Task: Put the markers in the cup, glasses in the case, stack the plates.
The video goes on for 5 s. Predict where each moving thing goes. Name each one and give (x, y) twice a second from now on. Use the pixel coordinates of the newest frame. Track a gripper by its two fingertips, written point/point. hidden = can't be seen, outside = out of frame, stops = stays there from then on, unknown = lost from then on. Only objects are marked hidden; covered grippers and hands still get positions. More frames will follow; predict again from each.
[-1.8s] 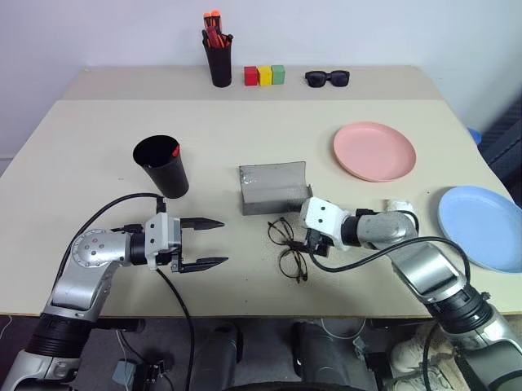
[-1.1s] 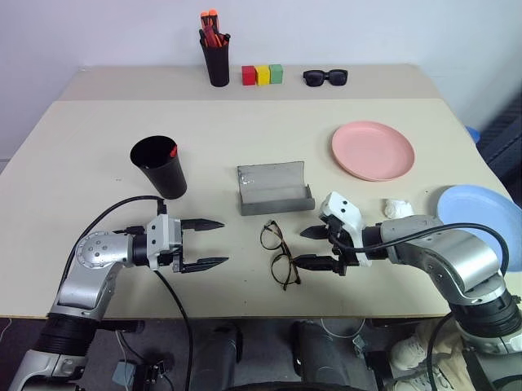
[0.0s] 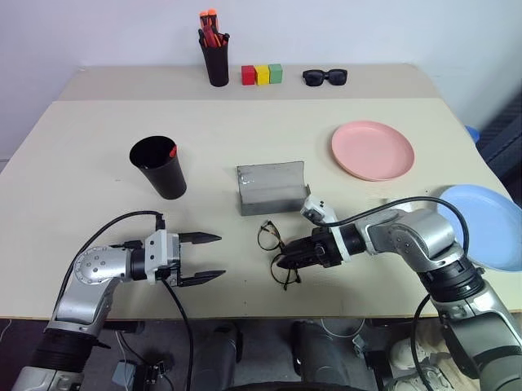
round-framed eyeglasses: (278, 254) (277, 255) (274, 255) (281, 243) (280, 219) (278, 196) (275, 187) (271, 188) (271, 194) stops
left gripper: (222, 238)/(226, 271) (223, 238)/(227, 272) (224, 239)/(230, 273) (224, 238)/(231, 271) (227, 237)/(234, 270) (229, 235)/(238, 268) (230, 235)/(240, 267) (228, 237)/(238, 269) (228, 236)/(237, 269) (218, 212)/(232, 241) (208, 184)/(226, 208)
right gripper: (276, 264)/(280, 250) (277, 262)/(278, 252) (278, 258)/(279, 253) (287, 248)/(288, 244) (285, 225)/(286, 221) (283, 203)/(284, 199) (283, 193)/(283, 190) (277, 193)/(277, 189) (279, 206)/(271, 177) (294, 194)/(301, 165) (315, 182)/(337, 156)

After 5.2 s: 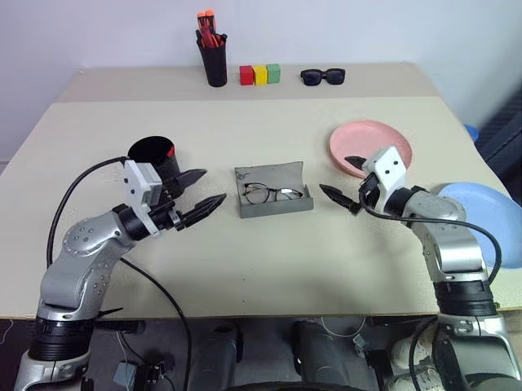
gray glasses case: (274, 189) (274, 189) (274, 189) (274, 189) (274, 189) (274, 189) (275, 192) (277, 202) (279, 207) stops
left gripper: (207, 170)/(227, 194) (222, 158)/(232, 171) (237, 146)/(238, 148) (255, 127)/(257, 129) (256, 136)/(257, 138) (254, 150)/(255, 154) (262, 162)/(264, 165) (268, 186)/(271, 189) (280, 149)/(284, 155) (298, 142)/(306, 162) (317, 168)/(329, 207)
right gripper: (319, 185)/(344, 158) (317, 189)/(344, 165) (315, 194)/(343, 171) (312, 191)/(342, 170) (320, 194)/(348, 172) (339, 200)/(365, 174) (355, 197)/(384, 170) (354, 197)/(383, 171) (369, 188)/(402, 166) (392, 188)/(428, 172) (418, 208)/(454, 195)

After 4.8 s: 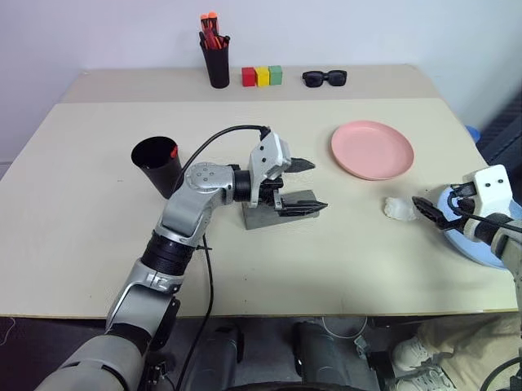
blue plate: (486, 227) (483, 225) (481, 207) (441, 167) (424, 145) (429, 145) (431, 145) (429, 145) (428, 144) (425, 143) (393, 144)
left gripper: (316, 165)/(328, 204) (318, 172)/(329, 212) (316, 170)/(327, 209) (311, 170)/(324, 209) (301, 172)/(316, 209) (296, 174)/(312, 209) (296, 174)/(312, 209) (293, 175)/(309, 210) (292, 176)/(308, 211) stops
right gripper: (412, 197)/(449, 185) (427, 223)/(462, 211) (439, 219)/(447, 214) (415, 170)/(419, 167) (378, 151)/(382, 148) (374, 146)/(381, 141) (391, 134)/(405, 125) (385, 140)/(410, 128) (383, 147)/(407, 134) (394, 151)/(399, 142) (367, 159)/(371, 150)

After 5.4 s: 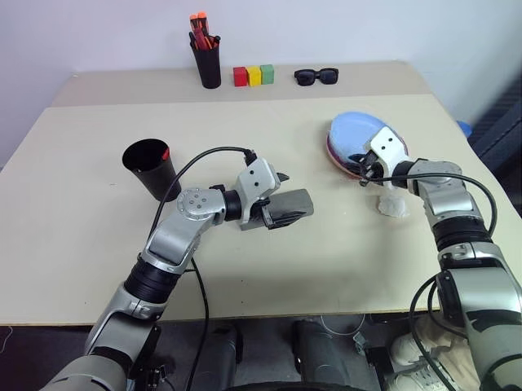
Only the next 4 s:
crumpled white tissue: (398, 209) (398, 209) (398, 209) (401, 185) (405, 145) (369, 153) (356, 156) stops
left gripper: (290, 178)/(307, 213) (292, 185)/(308, 221) (296, 193)/(309, 232) (297, 193)/(310, 231) (297, 190)/(310, 227) (282, 171)/(299, 206) (249, 167)/(270, 201) (193, 200)/(216, 233) (162, 212)/(187, 244)
right gripper: (345, 165)/(349, 156) (360, 185)/(375, 171) (386, 205)/(404, 192) (392, 189)/(407, 179) (398, 153)/(409, 146) (373, 154)/(397, 142) (372, 171)/(402, 153) (387, 227)/(417, 205) (399, 251)/(431, 229)

